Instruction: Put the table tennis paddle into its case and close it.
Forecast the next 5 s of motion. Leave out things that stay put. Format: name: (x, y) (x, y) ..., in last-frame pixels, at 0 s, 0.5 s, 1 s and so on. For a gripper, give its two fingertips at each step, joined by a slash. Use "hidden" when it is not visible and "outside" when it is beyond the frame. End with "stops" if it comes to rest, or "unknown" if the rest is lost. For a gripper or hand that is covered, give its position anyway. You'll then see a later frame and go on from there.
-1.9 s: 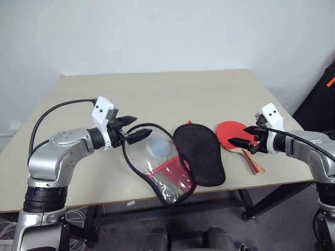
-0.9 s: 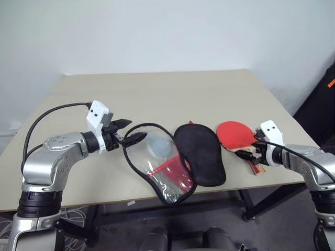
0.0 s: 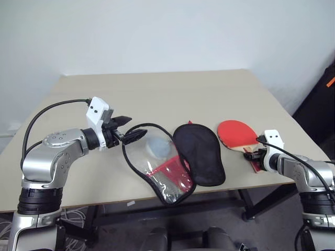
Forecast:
red table tennis paddle: (240, 142) (226, 142) (207, 145) (200, 145) (200, 146) (199, 148) stops
red and black paddle case: (175, 161) (175, 161) (175, 161) (177, 160) (178, 159) (178, 159) (178, 159) (181, 159) (191, 157) (201, 155) (203, 154)
left gripper: (132, 119)/(147, 131) (133, 119)/(148, 131) (134, 119)/(149, 131) (135, 118)/(150, 130) (135, 117)/(150, 130) (114, 118)/(130, 129) (117, 128)/(128, 134) (141, 138)/(147, 140) (159, 152)/(167, 157) (176, 166)/(187, 174) (190, 173)/(197, 178)
right gripper: (249, 152)/(243, 155) (234, 152)/(229, 155) (217, 154)/(211, 157) (211, 155)/(205, 158) (211, 152)/(201, 157) (231, 129)/(215, 134) (244, 114)/(226, 119) (243, 114)/(227, 120) (238, 119)/(226, 131) (233, 123)/(226, 141) (230, 125)/(222, 144)

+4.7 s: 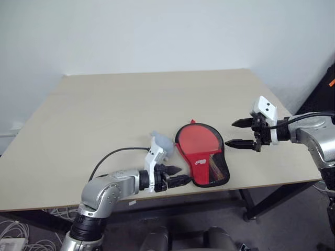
red table tennis paddle: (201, 149) (202, 149) (203, 149) (205, 149) (206, 155) (209, 171) (207, 173) (207, 174) stops
red and black paddle case: (203, 154) (204, 154) (205, 154) (206, 155) (207, 161) (210, 179) (209, 181) (208, 183) stops
blue and white plush zipper charm: (162, 145) (163, 145) (164, 145) (165, 144) (165, 145) (167, 146) (168, 146) (169, 146) (169, 147) (167, 147) (165, 148)
left gripper: (182, 169)/(193, 178) (195, 175)/(200, 178) (200, 173)/(204, 175) (199, 171)/(203, 174) (198, 178)/(201, 181) (196, 196)/(200, 201) (184, 189)/(192, 200) (177, 180)/(182, 196) (194, 170)/(197, 173) (199, 172)/(201, 175) (204, 174)/(206, 176)
right gripper: (231, 124)/(225, 143) (229, 125)/(221, 144) (227, 126)/(218, 143) (225, 126)/(216, 143) (221, 125)/(213, 143) (218, 129)/(210, 148) (214, 128)/(206, 147) (209, 124)/(202, 142) (199, 118)/(191, 136) (181, 124)/(174, 140) (164, 130)/(157, 145)

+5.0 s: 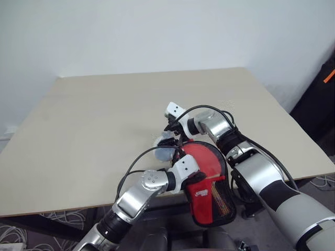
blue and white plush zipper charm: (165, 148) (165, 148) (166, 149) (166, 149) (174, 140) (184, 130) (199, 124) (220, 131) (236, 147) (249, 161) (251, 173)
left gripper: (204, 174)/(206, 176) (203, 171)/(205, 174) (202, 169)/(205, 171) (202, 166)/(204, 168) (200, 166)/(203, 168) (200, 167)/(202, 169) (200, 166)/(202, 169) (201, 165)/(203, 167) (203, 165)/(205, 167) stops
right gripper: (164, 130)/(157, 145) (166, 133)/(161, 144) (167, 135)/(163, 143) (167, 137)/(165, 142) (174, 130)/(172, 136) (183, 122)/(182, 128) (198, 117)/(198, 125) (220, 125)/(222, 133) (238, 140)/(238, 147) (253, 153)/(249, 159) (258, 167)/(252, 173)

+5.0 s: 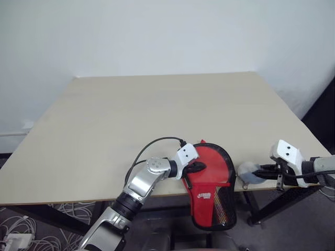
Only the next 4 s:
blue and white plush zipper charm: (251, 173) (248, 182) (252, 193) (248, 195) (237, 199) (235, 221) (229, 241) (227, 226) hidden
left gripper: (204, 164)/(206, 167) (205, 164)/(207, 166) (206, 164)/(208, 167) (206, 163)/(208, 165) (206, 162)/(208, 165) (206, 162)/(208, 165) (206, 162)/(208, 165) (191, 146)/(198, 161) (139, 134)/(152, 150)
right gripper: (258, 167)/(252, 173) (254, 181)/(249, 189) (263, 194)/(259, 203) (259, 195)/(254, 204) (250, 198)/(246, 210) (249, 225)/(247, 233) (246, 247)/(244, 250) (225, 173)/(227, 204) (220, 141)/(215, 163)

